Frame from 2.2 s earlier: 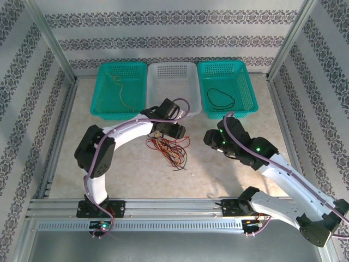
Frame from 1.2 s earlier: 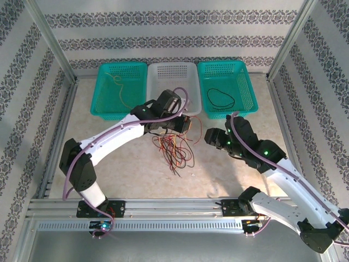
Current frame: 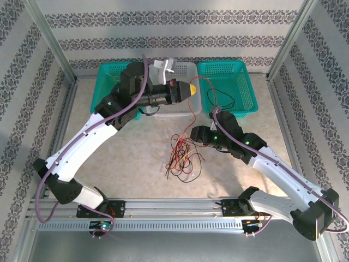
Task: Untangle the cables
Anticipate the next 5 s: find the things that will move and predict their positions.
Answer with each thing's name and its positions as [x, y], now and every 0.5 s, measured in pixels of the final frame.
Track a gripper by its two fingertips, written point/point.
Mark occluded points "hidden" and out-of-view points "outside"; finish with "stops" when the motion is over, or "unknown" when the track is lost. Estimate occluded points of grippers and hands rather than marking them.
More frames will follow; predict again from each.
red cable: [197, 105] [181, 104] [179, 107] [180, 107] [181, 97] [179, 71] [182, 89] stops
robot's left gripper: [195, 89]/[195, 89] [179, 90]/[179, 90] [178, 94]/[178, 94] [179, 114]/[179, 114] [182, 85]/[182, 85] [174, 59]/[174, 59] [166, 72]/[173, 67] [152, 106]/[161, 104] [161, 152]/[167, 152] [172, 152]/[176, 152] [176, 151]/[176, 151]
robot's right gripper: [192, 134]/[201, 137] [202, 120]/[212, 121] [194, 108]/[197, 108] [201, 90]/[201, 90] [205, 80]/[211, 82] [214, 101]/[221, 104] [216, 113]/[223, 116] [200, 130]/[210, 134] [195, 145]/[204, 149] [200, 152]/[208, 156] [201, 151]/[209, 155]

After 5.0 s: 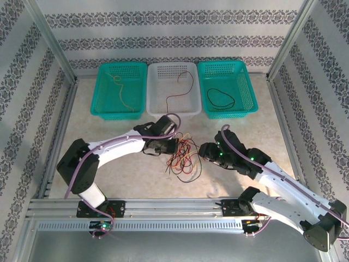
red cable: [179, 153] [182, 129] [185, 114] [174, 77] [180, 81] [181, 86] [178, 85] [173, 79] [168, 74] [167, 82] [164, 90]
long red cable: [187, 153] [184, 154] [184, 151] [189, 161] [191, 164] stops
red cable: [182, 157] [183, 153] [183, 151] [186, 159] stops
yellow cable: [183, 153] [182, 147] [182, 145] [183, 156] stops
robot's left gripper: [176, 151]/[176, 151] [180, 127]/[180, 127] [184, 110]/[184, 110] [173, 82]/[173, 82] [173, 83]/[173, 83] [177, 89]/[177, 89] [170, 96]/[170, 96] [161, 125]/[161, 125] [164, 76]/[164, 76] [166, 71]/[171, 67] [161, 78]/[174, 70]
robot's right gripper: [201, 151]/[209, 155] [189, 138]/[199, 142] [185, 134]/[194, 138] [198, 130]/[208, 134] [203, 97]/[213, 102] [179, 86]/[188, 89] [188, 81]/[188, 81] [196, 85]/[196, 85] [209, 108]/[220, 115] [217, 131]/[227, 137] [211, 133]/[222, 139]

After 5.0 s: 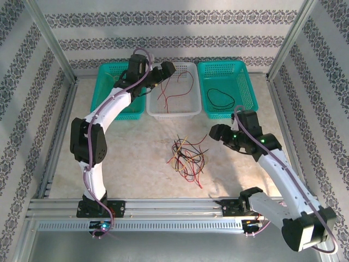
red cable: [164, 90] [173, 99] stops
long red cable: [191, 164] [191, 164] [191, 164] [191, 163] [190, 146] [189, 132] [191, 124] [194, 114] [195, 107] [190, 109] [182, 113]
red cable: [187, 162] [187, 162] [187, 162] [185, 161] [185, 149] [186, 146] [185, 143] [182, 142] [173, 148] [170, 148] [168, 148]
black cable: [187, 152] [187, 152] [187, 152] [185, 151] [186, 142] [185, 141] [186, 142] [186, 142] [179, 140] stops
long black cable: [190, 160] [190, 160] [190, 160] [190, 159] [193, 155] [194, 156] [196, 155] [198, 154] [191, 158] stops
yellow cable: [185, 158] [185, 158] [185, 158] [185, 156] [190, 147] [196, 147] [199, 143] [198, 147] [187, 160] stops
robot's left gripper: [161, 78]/[174, 69] [161, 85]/[180, 85] [147, 100]/[159, 99] [150, 124]/[156, 122] [163, 118]/[170, 116] [183, 116]/[192, 117] [184, 123]/[193, 124] [187, 131]/[196, 133] [173, 142]/[184, 143] [136, 111]/[152, 112] [169, 89]/[181, 94]
robot's right gripper: [211, 133]/[222, 139] [208, 128]/[218, 134] [191, 142]/[201, 144] [188, 157]/[195, 156] [194, 130]/[195, 130] [198, 118]/[198, 118] [200, 110]/[200, 110] [202, 99]/[202, 99] [217, 88]/[217, 88] [210, 91]/[211, 91] [197, 96]/[197, 96]

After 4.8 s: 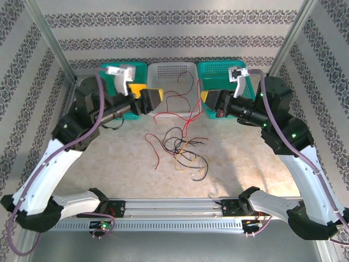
long red cable: [185, 111] [177, 117] [176, 118] [176, 113] [175, 111] [171, 110] [156, 112] [155, 107] [167, 97] [173, 97] [176, 97]
robot's left gripper: [147, 87]/[161, 91] [181, 93]/[189, 97] [189, 93]/[190, 94] [185, 84]/[185, 84] [185, 82]/[185, 82] [168, 81]/[168, 81] [149, 91]/[149, 91] [155, 88]/[155, 88] [171, 61]/[171, 61] [162, 66]/[179, 61] [145, 87]/[161, 83]
robot's right gripper: [202, 94]/[202, 94] [192, 98]/[193, 98] [189, 101]/[189, 101] [195, 106]/[204, 108] [191, 109]/[195, 112] [203, 101]/[203, 101] [213, 94]/[213, 94] [181, 100]/[190, 100] [200, 116]/[209, 118] [208, 122]/[217, 125] [192, 131]/[201, 133]

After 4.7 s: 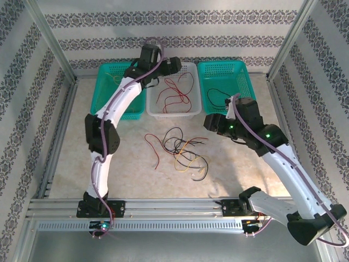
black cable: [178, 140] [177, 141] [177, 141] [177, 141] [172, 134] [170, 128] [176, 111] [180, 100] [192, 93] [208, 82] [222, 70]
robot's left gripper: [160, 69]/[177, 64] [137, 105]/[149, 103] [135, 134]/[140, 132] [135, 128]/[139, 127] [136, 126]/[142, 124] [153, 105]/[157, 102] [162, 118]/[168, 115] [166, 123]/[173, 120] [170, 123]/[176, 121] [161, 127]/[169, 126] [159, 122]/[168, 122]
robot's right gripper: [205, 121]/[214, 125] [189, 137]/[197, 138] [168, 143]/[175, 143] [167, 150]/[172, 148] [166, 133]/[167, 133] [174, 109]/[174, 109] [177, 92]/[178, 92] [179, 84]/[180, 84] [192, 73]/[192, 73] [217, 46]/[218, 46] [232, 31]/[233, 32]

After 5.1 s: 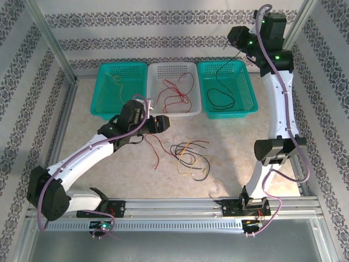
black cable: [225, 68] [225, 81] [224, 94] [224, 99] stops
yellow cable: [190, 160] [190, 160] [190, 160] [190, 160] [191, 160] [191, 159] [191, 159] [190, 155] [189, 147] [189, 142] [189, 140]
robot's left gripper: [159, 122]/[169, 122] [161, 122]/[172, 121] [173, 141]/[183, 142] [182, 147]/[190, 147] [189, 141]/[190, 141] [186, 132]/[193, 133] [186, 143]/[191, 143] [190, 135]/[190, 135] [188, 123]/[188, 123] [185, 114]/[185, 114] [184, 119]/[184, 119]
robot's right gripper: [230, 33]/[233, 35] [223, 63]/[230, 68] [211, 124]/[219, 126] [209, 137]/[217, 139] [211, 136]/[219, 138] [209, 133]/[217, 135] [211, 133]/[219, 135] [212, 133]/[220, 136] [194, 126]/[202, 128] [187, 122]/[190, 122] [189, 106]/[190, 106]

